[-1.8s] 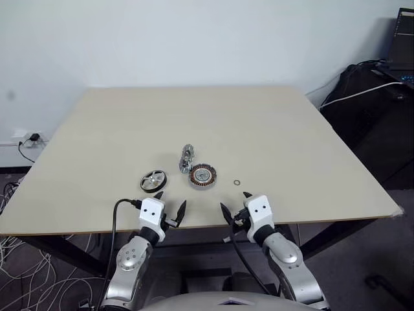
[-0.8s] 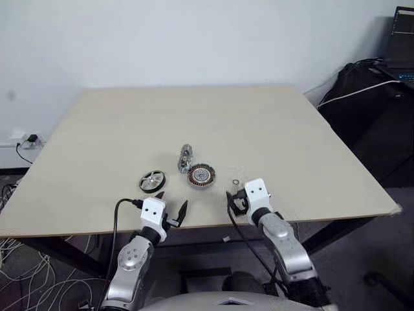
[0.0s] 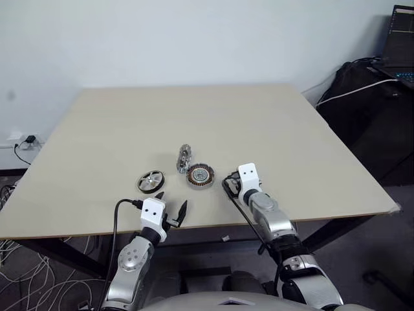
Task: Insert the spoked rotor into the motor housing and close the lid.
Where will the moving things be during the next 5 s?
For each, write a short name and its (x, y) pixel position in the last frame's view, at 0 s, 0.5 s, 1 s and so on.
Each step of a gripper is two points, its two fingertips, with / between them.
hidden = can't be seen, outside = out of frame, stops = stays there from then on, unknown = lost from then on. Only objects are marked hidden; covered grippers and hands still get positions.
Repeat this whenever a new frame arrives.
right gripper: (228, 183)/(239, 180) (232, 183)/(235, 181) (221, 176)/(225, 174) (211, 169)/(215, 167) (196, 173)/(200, 171) stops

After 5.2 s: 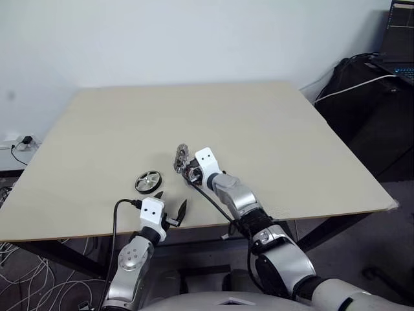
spoked rotor: (148, 182) (148, 182) (148, 182) (149, 181) (150, 181) (151, 181) (153, 180) (164, 178) (177, 176) (190, 179) (195, 175)
gray metal motor lid: (181, 159) (181, 159) (181, 159) (182, 158) (183, 158) (185, 157) (186, 157) stops
left gripper: (163, 191)/(187, 199) (163, 191)/(187, 199) (164, 191)/(188, 200) (161, 188)/(176, 194) (159, 185)/(163, 189) (156, 179)/(158, 185) (153, 173)/(154, 180) (161, 174)/(162, 180) (171, 178)/(173, 182) (183, 184)/(185, 187) (189, 178)/(191, 181)
right gripper: (195, 174)/(199, 172) (195, 174)/(199, 172) (195, 175)/(199, 173) (197, 177)/(200, 175) (198, 180)/(201, 178) (203, 185)/(205, 183) (206, 190)/(209, 188) (209, 193)/(211, 191) (211, 195)/(213, 193) stops

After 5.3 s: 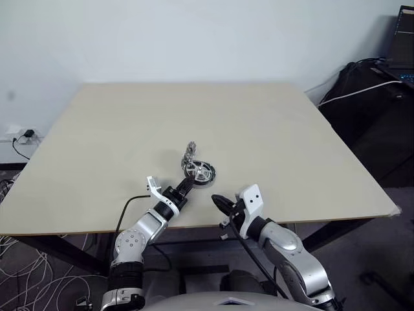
left gripper: (192, 175)/(194, 178) (194, 172)/(195, 175) (196, 167)/(197, 171) (197, 165)/(199, 169) (200, 163)/(202, 166) (203, 159)/(206, 161) (202, 166)/(205, 167) (201, 174)/(205, 174) (188, 182)/(195, 182) (183, 185)/(186, 186) (185, 188)/(188, 189)
right gripper: (211, 196)/(213, 194) (211, 196)/(213, 194) (211, 196)/(213, 194) (211, 196)/(213, 194) (211, 196)/(213, 194) (211, 196)/(213, 194) (212, 192)/(214, 191) (213, 189)/(215, 187) (212, 179)/(215, 177) (204, 172)/(207, 170) (198, 175)/(201, 172)

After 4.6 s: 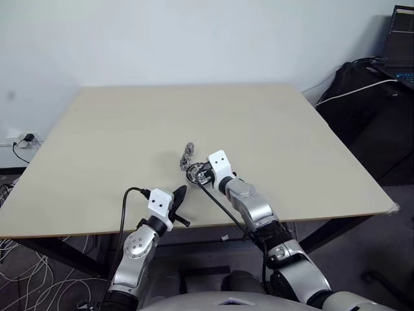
spoked rotor: (200, 174) (198, 174) (198, 174) (199, 174) (200, 174) (200, 174) (201, 174) (201, 175) (207, 174) (212, 183) (214, 187)
round motor housing: (200, 176) (198, 176) (198, 176) (199, 176) (200, 176) (200, 176) (200, 176) (201, 176) (207, 175) (211, 185) (213, 188)
gray metal motor lid: (187, 156) (186, 157) (185, 157) (187, 156) (187, 156) (187, 156) (189, 162) (190, 162) (199, 157) (211, 162) (218, 164)
left gripper: (184, 185)/(187, 186) (186, 189)/(189, 189) (188, 188)/(191, 189) (189, 188)/(192, 190) (189, 189)/(192, 190) (189, 190)/(192, 191) (189, 190)/(191, 191) (189, 190)/(191, 190) (189, 190)/(192, 191) stops
right gripper: (201, 173)/(204, 170) (197, 175)/(201, 172) (200, 186)/(209, 179) (196, 195)/(209, 179) (196, 195)/(208, 175) (199, 192)/(209, 172) (201, 189)/(209, 168) (202, 189)/(209, 167) (206, 188)/(217, 167) (206, 196)/(220, 174) (203, 199)/(213, 173)

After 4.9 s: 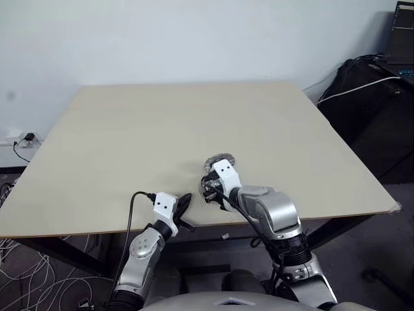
spoked rotor: (215, 187) (209, 189) (204, 192) (204, 192) (205, 192) (208, 192) (209, 188) (214, 188) (221, 192) (214, 192) (208, 192)
round motor housing: (215, 188) (208, 191) (204, 193) (204, 194) (205, 194) (208, 193) (208, 190) (211, 189) (217, 194) (212, 194) (207, 194)
gray metal motor lid: (219, 163) (212, 165) (208, 168) (207, 168) (208, 169) (216, 171) (224, 171) (236, 178) (246, 189) hidden hidden
right gripper: (205, 199)/(215, 172) (195, 199)/(206, 174) (190, 202)/(200, 177) (202, 216)/(211, 183) (219, 208)/(216, 185) (221, 206)/(217, 181) (215, 202)/(217, 177) (209, 202)/(217, 177) (208, 203)/(216, 179) (188, 196)/(198, 178) (169, 188)/(180, 176)

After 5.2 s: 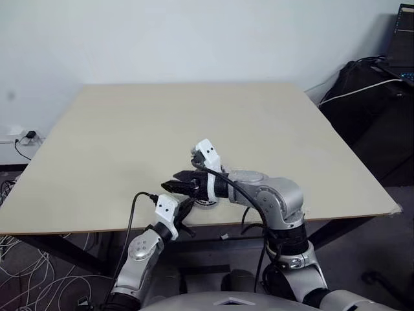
gray metal motor lid: hidden hidden (223, 181) (221, 180) (214, 183) (203, 191) stops
right gripper: (161, 185)/(173, 176) (198, 182)/(206, 174) (244, 189)/(248, 182) (231, 190)/(235, 182) (216, 192)/(221, 184) (203, 195)/(209, 185) (200, 193)/(208, 180) (196, 191)/(210, 172) (197, 196)/(210, 178) stops

